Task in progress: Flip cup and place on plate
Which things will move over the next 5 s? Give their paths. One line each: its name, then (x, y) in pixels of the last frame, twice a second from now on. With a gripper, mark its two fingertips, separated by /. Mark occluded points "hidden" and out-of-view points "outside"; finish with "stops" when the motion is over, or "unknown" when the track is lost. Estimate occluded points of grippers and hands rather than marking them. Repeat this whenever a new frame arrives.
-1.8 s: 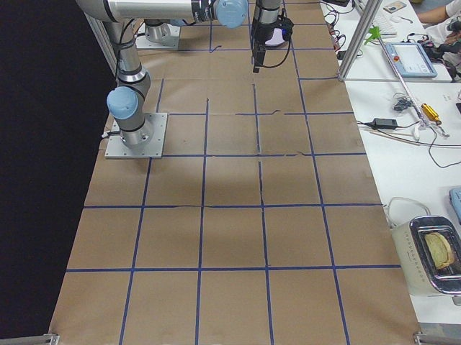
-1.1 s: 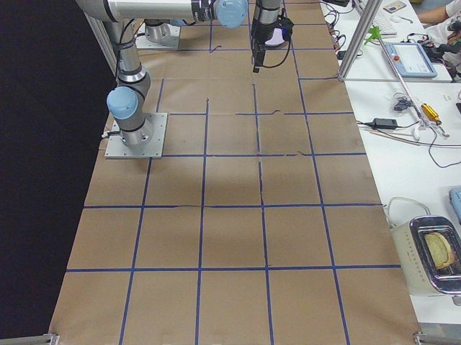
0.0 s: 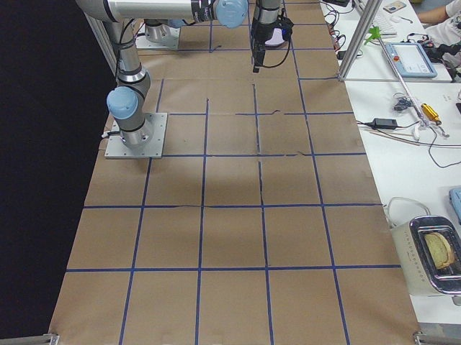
robot's left gripper: outside outside outside (247, 2)/(246, 3) (251, 13)/(251, 14) (255, 19)/(255, 19) (255, 23)/(255, 23) (255, 24)/(255, 24) (257, 19)/(253, 25) (257, 9)/(254, 17) outside/(251, 5)

